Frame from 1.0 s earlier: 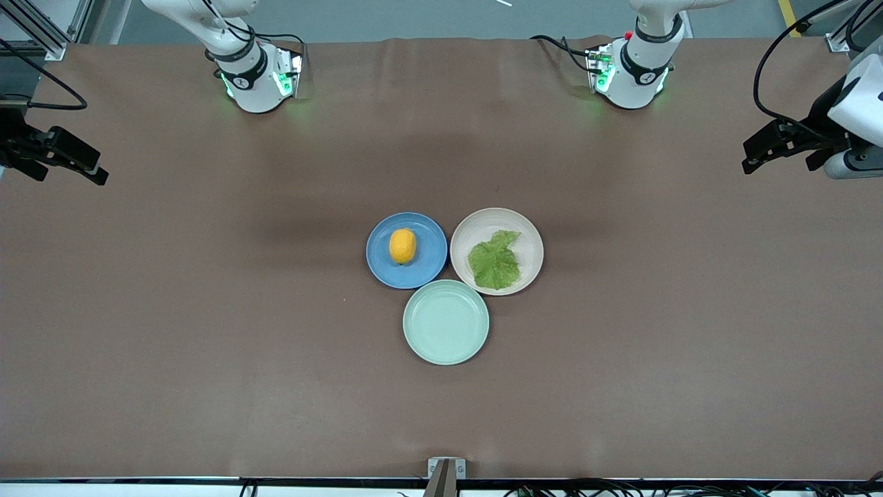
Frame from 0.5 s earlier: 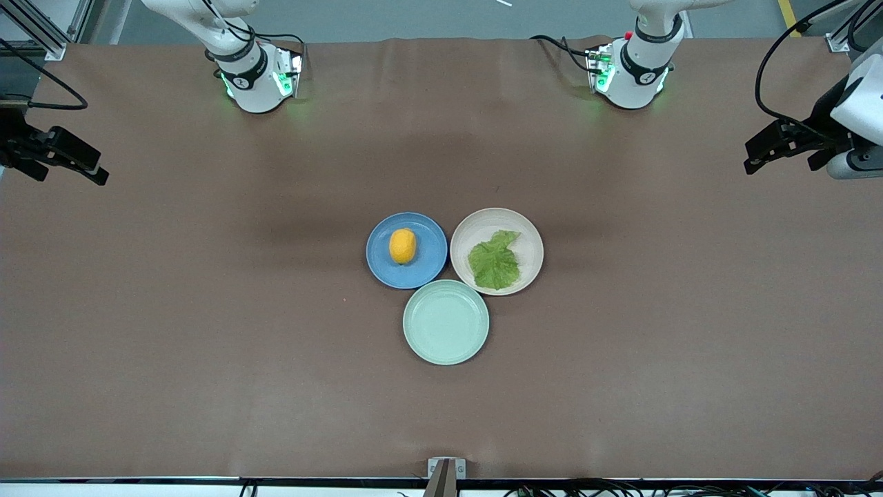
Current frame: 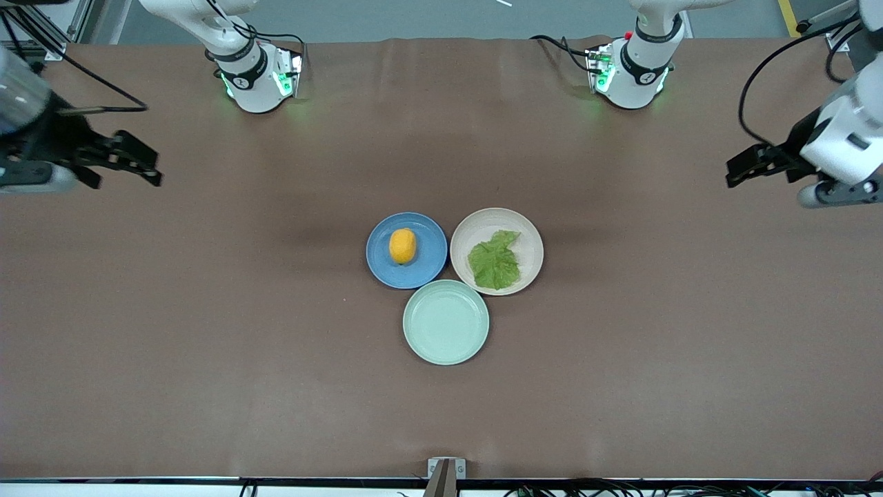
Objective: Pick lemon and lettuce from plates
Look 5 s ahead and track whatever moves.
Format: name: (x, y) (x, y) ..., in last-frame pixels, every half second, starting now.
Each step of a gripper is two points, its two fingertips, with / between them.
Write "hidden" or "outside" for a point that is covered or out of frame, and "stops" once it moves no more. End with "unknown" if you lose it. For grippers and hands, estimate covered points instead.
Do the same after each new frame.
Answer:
yellow lemon: (403, 246) (403, 246) (403, 246) (403, 246) (403, 246) (403, 246) (403, 246) (403, 246) (333, 248) (232, 263) (176, 276)
green lettuce leaf: (494, 261) (494, 261) (494, 261) (494, 261) (494, 261) (493, 258) (501, 264) (554, 276) (606, 284) (637, 291) (642, 296)
robot's left gripper: (732, 182)/(786, 177) (640, 229)/(685, 216) (558, 253)/(591, 229) (515, 274)/(533, 243) (500, 279)/(509, 250) (498, 271)/(504, 252) (510, 273)/(511, 268) (566, 288)/(568, 284) (635, 300)/(636, 298) (652, 304)/(654, 302) (652, 313)/(659, 297)
robot's right gripper: (98, 183)/(155, 181) (182, 207)/(235, 197) (235, 206)/(286, 192) (326, 205)/(373, 198) (367, 243)/(406, 239) (376, 247)/(413, 244) (386, 243)/(421, 241) (390, 244)/(413, 244) (359, 243)/(384, 244) (207, 253)/(234, 253) (170, 272)/(193, 271)

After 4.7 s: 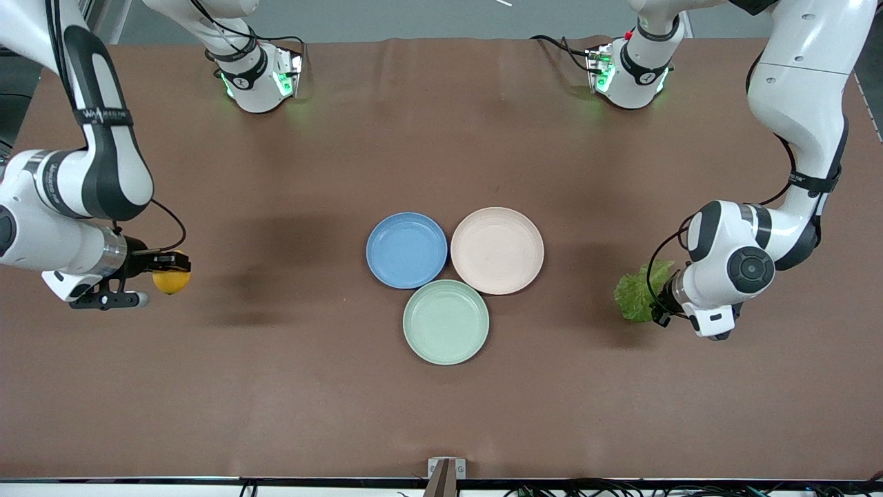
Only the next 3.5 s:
yellow lemon: (171, 276) (181, 276) (191, 275) stops
robot's left gripper: (654, 307)/(656, 302) (656, 323)/(670, 296) (655, 326)/(678, 293) (683, 298)/(719, 268) (733, 246)/(785, 226) (756, 205)/(815, 195) (760, 177)/(818, 169) (751, 164)/(807, 159)
robot's right gripper: (162, 268)/(187, 267) (178, 269)/(200, 269) (184, 272)/(206, 271) (182, 271)/(205, 271) (139, 258)/(179, 257) (65, 202)/(119, 198) (35, 195)/(95, 191) (24, 193)/(86, 189)

